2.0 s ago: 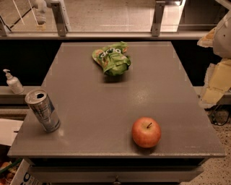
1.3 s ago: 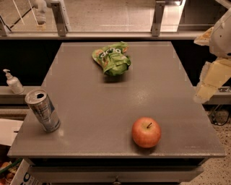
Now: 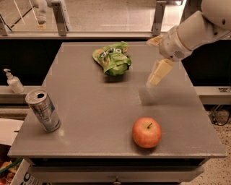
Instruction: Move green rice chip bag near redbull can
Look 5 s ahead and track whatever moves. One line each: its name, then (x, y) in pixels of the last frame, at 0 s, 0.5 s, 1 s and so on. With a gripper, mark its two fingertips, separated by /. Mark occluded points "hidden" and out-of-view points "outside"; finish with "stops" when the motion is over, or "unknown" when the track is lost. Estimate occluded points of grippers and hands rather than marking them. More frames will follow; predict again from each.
green rice chip bag: (112, 59) (112, 59) (112, 59) (112, 59) (112, 59) (111, 59) (111, 58) (111, 58) (111, 58) (110, 57) (104, 57)
robot gripper: (147, 43)/(149, 86) (132, 42)/(134, 83) (116, 42)/(119, 81) (116, 46)/(118, 75) (117, 50)/(116, 69) (115, 48)/(115, 71) (117, 38)/(119, 81) (117, 38)/(120, 81) (117, 38)/(120, 81) (115, 45)/(116, 75) (110, 49)/(110, 70)

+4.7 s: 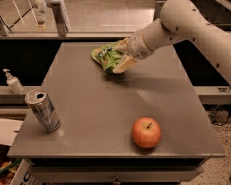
green rice chip bag: (109, 57) (102, 57) (94, 58) (86, 61) (82, 68) (78, 76) (72, 83) (67, 88) (65, 92) (66, 96) (66, 95)
robot gripper: (114, 48)/(114, 72) (107, 49)/(108, 69) (100, 50)/(101, 68) (94, 53)/(97, 71) (92, 59)/(96, 78) (89, 67)/(93, 86) (84, 74)/(89, 93) (79, 79)/(84, 99) (76, 84)/(82, 103) (77, 89)/(84, 107) (77, 89)/(84, 106)

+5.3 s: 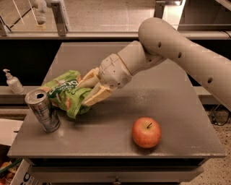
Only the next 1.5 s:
green rice chip bag: (65, 94) (72, 101) (75, 103) (75, 103)
robot gripper: (77, 86)/(83, 104) (75, 77)/(91, 113) (83, 65)/(108, 117) (100, 57)/(123, 108)

